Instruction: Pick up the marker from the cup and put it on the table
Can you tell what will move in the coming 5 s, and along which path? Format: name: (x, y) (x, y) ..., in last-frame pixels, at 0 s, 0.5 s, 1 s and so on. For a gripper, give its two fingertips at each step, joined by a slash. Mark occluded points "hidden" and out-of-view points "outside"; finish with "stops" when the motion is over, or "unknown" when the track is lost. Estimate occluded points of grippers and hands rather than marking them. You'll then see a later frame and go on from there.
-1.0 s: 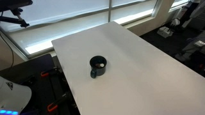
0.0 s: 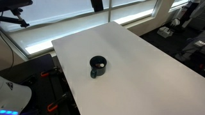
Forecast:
gripper: (99, 11)/(96, 7) (94, 46)/(98, 36) (95, 52)/(99, 41) (98, 54)/(101, 44) (102, 56)/(103, 51) (99, 59)/(102, 52) (97, 60)/(99, 55) (99, 61)/(101, 56) (100, 63)/(101, 59) (101, 66)/(103, 62) (101, 66)/(102, 64)

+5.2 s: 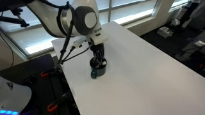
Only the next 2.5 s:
white marker with red cap: (100, 65) (102, 57) (103, 49) (110, 42) (112, 51) (109, 58)
gripper: (101, 66)/(102, 64) (100, 63)/(101, 61) (107, 49)/(108, 47) (114, 42)/(115, 40) (116, 53)/(117, 51) (112, 60)/(113, 59)

